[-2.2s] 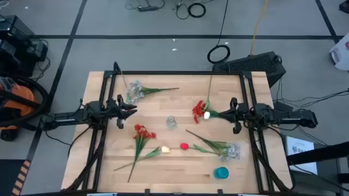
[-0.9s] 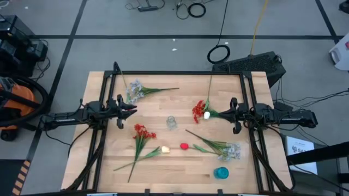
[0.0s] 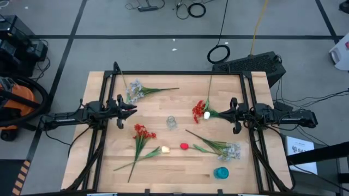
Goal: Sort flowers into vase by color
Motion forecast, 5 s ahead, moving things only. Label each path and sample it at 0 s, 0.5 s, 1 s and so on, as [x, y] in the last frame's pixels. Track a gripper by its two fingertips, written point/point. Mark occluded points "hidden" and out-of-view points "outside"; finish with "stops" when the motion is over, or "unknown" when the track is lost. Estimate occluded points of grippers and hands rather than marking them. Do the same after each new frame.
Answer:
white tulip: [208, 102] [208, 102] [208, 102] [208, 102] [208, 102] [208, 102] [208, 102] [207, 101] [204, 97] [208, 87] [201, 83]
red flower bunch: [210, 113] [210, 113] [210, 113] [210, 113] [210, 113] [210, 113] [210, 113] [209, 113] [204, 111] stops
robot's right gripper: [218, 115]/[218, 115] [218, 113]/[218, 113] [217, 107]/[217, 107] [209, 98]/[209, 98] [205, 89]/[205, 89] [214, 97]/[214, 95] [208, 99]/[205, 96] [209, 99]/[207, 98] [209, 96]/[209, 96] [212, 88]/[212, 88] [196, 88]/[196, 88]

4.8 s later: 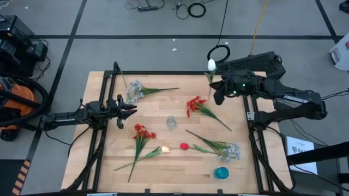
white tulip: [210, 79] [183, 91] [177, 96] [173, 101] [174, 104] [176, 108] [177, 108] [179, 106] stops
robot's left gripper: [137, 107]/[137, 111] [137, 107]/[137, 111] [137, 107]/[137, 111] [137, 107]/[137, 111] [137, 107]/[137, 111] [137, 107]/[137, 111] [137, 107]/[137, 111] [137, 107]/[136, 110] [132, 98]/[132, 100] [136, 97]/[137, 99] [151, 101]/[152, 103]
robot's right gripper: [208, 85]/[208, 85] [182, 97]/[182, 97] [176, 100]/[176, 100] [172, 105]/[172, 105] [169, 111]/[170, 109] [173, 115]/[175, 110] [190, 114]/[192, 108] [207, 112]/[209, 108] [215, 111]/[217, 108] [210, 112]/[212, 110] [212, 105]/[214, 104]

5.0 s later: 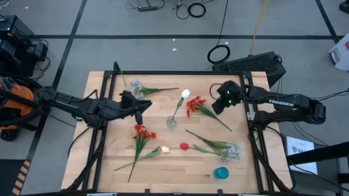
red flower bunch: [140, 145] [140, 145] [140, 145] [140, 145] [140, 145] [140, 145] [140, 145] [140, 144] [143, 123] [150, 114] [161, 116]
robot's left gripper: [151, 101]/[152, 103] [150, 118]/[151, 119] [150, 121]/[151, 122] [150, 123]/[151, 124] [147, 132]/[149, 133] [138, 147]/[143, 149] [131, 154]/[138, 157] [136, 152]/[138, 153] [146, 129]/[146, 129] [155, 118]/[155, 119] [179, 126]/[179, 127]
robot's right gripper: [212, 105]/[214, 104] [214, 111]/[216, 109] [213, 113]/[215, 112] [220, 114]/[220, 114] [224, 119]/[224, 119] [224, 119]/[224, 119] [224, 119]/[224, 119] [221, 119]/[221, 119] [222, 119]/[222, 119] [220, 127]/[220, 127] [204, 134]/[204, 134]

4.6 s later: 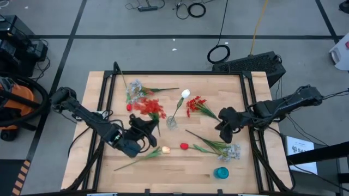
red flower bunch: [151, 113] [163, 117] [173, 120] [174, 120] [176, 119] [178, 117] [183, 114] [190, 111] [219, 125] [234, 148] [237, 158]
robot's left gripper: [159, 119]/[159, 120] [179, 129]/[179, 130] [179, 132]/[179, 133] [179, 132]/[179, 133] [180, 131]/[180, 132] [183, 128]/[183, 129] [183, 128]/[183, 130] [183, 127]/[183, 134] [182, 129]/[182, 136] [191, 143]/[192, 151] [196, 152]/[198, 160]
robot's right gripper: [215, 129]/[215, 129] [200, 136]/[200, 136] [182, 133]/[182, 133] [180, 134]/[181, 129] [180, 135]/[180, 130] [179, 134]/[179, 129] [179, 132]/[179, 132] [190, 127]/[190, 126] [219, 139]/[219, 138] [231, 161]/[231, 161] [231, 168]/[231, 168]

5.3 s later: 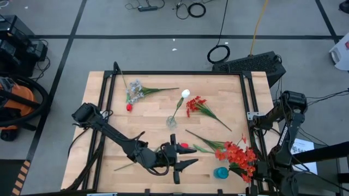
red flower bunch: [236, 158] [232, 160] [224, 169] [219, 175] [216, 174] [219, 175] [224, 167] [225, 167] stops
robot's left gripper: [196, 152]/[198, 160] [196, 152]/[198, 160] [196, 151]/[198, 160] [196, 152]/[198, 160] [196, 152]/[198, 160] [196, 152]/[198, 160] [196, 152]/[198, 160] [196, 152]/[197, 160] [189, 140]/[191, 147] [157, 120]/[161, 125] [147, 126]/[149, 132]
robot's right gripper: [230, 167]/[230, 167] [227, 167]/[227, 167] [224, 176]/[224, 175] [223, 179]/[223, 176] [223, 181]/[223, 178] [223, 181]/[222, 178] [226, 177]/[225, 173] [233, 179]/[230, 172] [238, 152]/[239, 150] [227, 134]/[227, 134] [209, 121]/[209, 121]

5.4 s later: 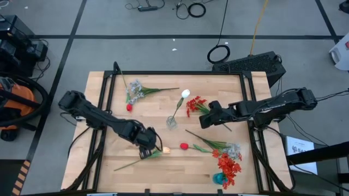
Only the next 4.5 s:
peach tulip: [148, 157] [147, 158] [150, 152] [161, 125] [172, 97] [176, 97] [176, 101] [176, 99] [171, 100] [172, 101]
robot's left gripper: [147, 142]/[148, 147] [149, 154]/[150, 157] [149, 155]/[149, 156] [163, 129]/[163, 129] [172, 98]/[172, 98] [177, 98]/[177, 98] [175, 101]/[175, 101] [173, 99]/[174, 101] [168, 98]/[171, 103] [149, 88]/[153, 92]
robot's right gripper: [203, 121]/[203, 121] [204, 130]/[204, 130] [206, 136]/[206, 136] [208, 138]/[208, 138] [207, 133]/[207, 133] [206, 132]/[206, 132] stops

